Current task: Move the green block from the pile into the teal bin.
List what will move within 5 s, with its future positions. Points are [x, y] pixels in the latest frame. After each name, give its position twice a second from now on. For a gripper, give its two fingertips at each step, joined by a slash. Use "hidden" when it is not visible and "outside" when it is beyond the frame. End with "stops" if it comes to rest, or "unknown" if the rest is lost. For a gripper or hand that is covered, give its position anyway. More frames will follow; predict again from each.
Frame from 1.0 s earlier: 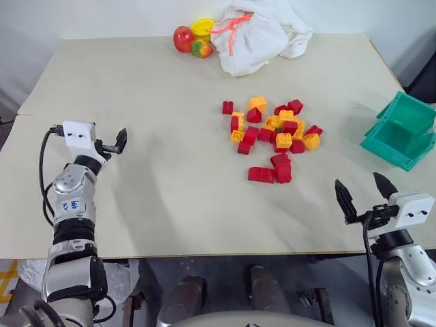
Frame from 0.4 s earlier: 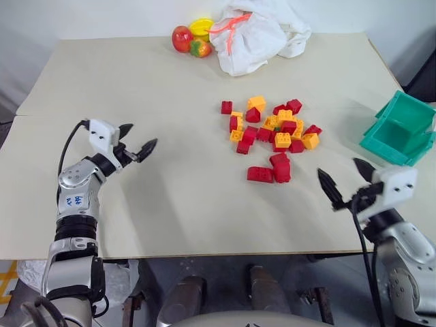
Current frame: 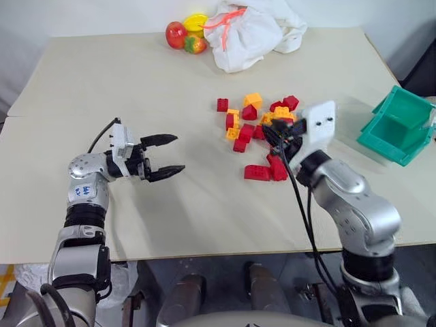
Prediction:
green block: hidden hidden [262, 118] [264, 119] [268, 120] [273, 119] [263, 120] [259, 115] [251, 123] [250, 123] [244, 121]
square yellow block: hidden hidden [289, 155] [292, 159] [296, 160] [298, 160] [292, 157] stops
large stepped yellow block: [282, 114] [279, 116] hidden [319, 86] [329, 92] [337, 99] [327, 98] stops
square yellow block: [268, 119] hidden [248, 117] [251, 117] [255, 117] [258, 117] [251, 117] [245, 114] [235, 115] stops
long yellow block: hidden hidden [281, 119] [285, 122] [289, 125] [293, 128] hidden hidden hidden hidden hidden
sloped yellow block: hidden [294, 132] hidden hidden hidden [308, 138] [300, 138] [300, 136] hidden hidden hidden
triangular red block: [249, 112] [237, 111] [232, 110] [234, 110] [238, 110] [240, 110] [234, 110] [231, 109] [217, 108] stops
small red block: [260, 132] [248, 130] [244, 129] [245, 129] [249, 129] [253, 129] [246, 128] [244, 126] [240, 134] [240, 134] [236, 141]
small red block: hidden hidden [260, 138] [262, 138] [266, 138] [269, 138] [264, 144] stops
small red block: hidden hidden [256, 129] [259, 130] [263, 130] [266, 130] hidden [266, 135] stops
small red block: [286, 124] hidden [273, 137] [276, 138] [279, 139] [282, 139] [280, 140] [277, 137] [279, 136] [279, 136] hidden
left gripper: [185, 166]/[178, 137] [193, 162]/[185, 134] [194, 160]/[186, 132] [196, 161]/[187, 133] [196, 164]/[188, 135] [195, 168]/[186, 138] [193, 170]/[183, 142] [195, 168]/[184, 140] [204, 168]/[195, 140] stops
right gripper: [262, 125]/[283, 121] [245, 116]/[266, 114] [264, 123]/[284, 114] [271, 125]/[290, 112] [268, 119]/[286, 104] [263, 119]/[279, 100] [250, 134]/[264, 111] [257, 124]/[266, 105] [261, 121]/[276, 107] [247, 121]/[266, 104] [239, 125]/[253, 109]

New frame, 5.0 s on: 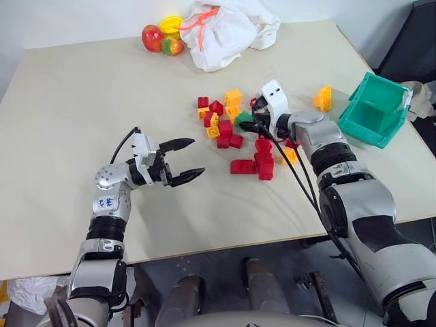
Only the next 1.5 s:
green block: [244, 121] [303, 122] [363, 122] [388, 126]
square yellow block: [289, 157] [293, 157] [296, 157] [298, 157]
large stepped yellow block: [324, 99] [328, 99] [332, 99] [335, 99]
small red block: [236, 141] [240, 140] [244, 139] [246, 139]
small red block: [264, 146] [267, 145] [271, 145] [273, 146]
small red block: [264, 136] [268, 135] [271, 134] [274, 134]
small red block: [292, 142] [297, 141] [301, 141] [304, 141]
left gripper: [206, 169]/[196, 140] [237, 158]/[227, 129] [268, 147]/[258, 118] [277, 140]/[266, 111]
right gripper: [239, 125]/[253, 109] [300, 116]/[316, 101] [361, 108]/[379, 94] [384, 103]/[405, 89]

